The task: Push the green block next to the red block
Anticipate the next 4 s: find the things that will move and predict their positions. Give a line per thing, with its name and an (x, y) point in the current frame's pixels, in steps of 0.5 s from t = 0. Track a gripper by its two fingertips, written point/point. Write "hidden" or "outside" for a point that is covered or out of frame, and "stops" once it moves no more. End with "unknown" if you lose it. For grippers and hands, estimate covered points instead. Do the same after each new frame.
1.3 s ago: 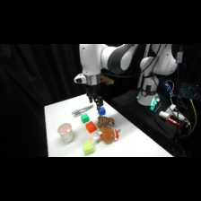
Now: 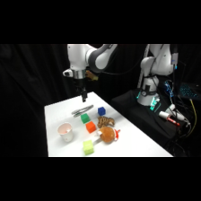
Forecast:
green block: (85, 118) (85, 118) (85, 118) (85, 118) (85, 119) (86, 120) (87, 123) stops
black robot gripper: (83, 101)/(84, 102) (80, 103)/(81, 103) (79, 107)/(81, 108) (80, 111)/(82, 111) (82, 114)/(83, 114) (83, 116)/(85, 117) (84, 117)/(85, 117) (83, 111)/(84, 112) (81, 106)/(83, 106)

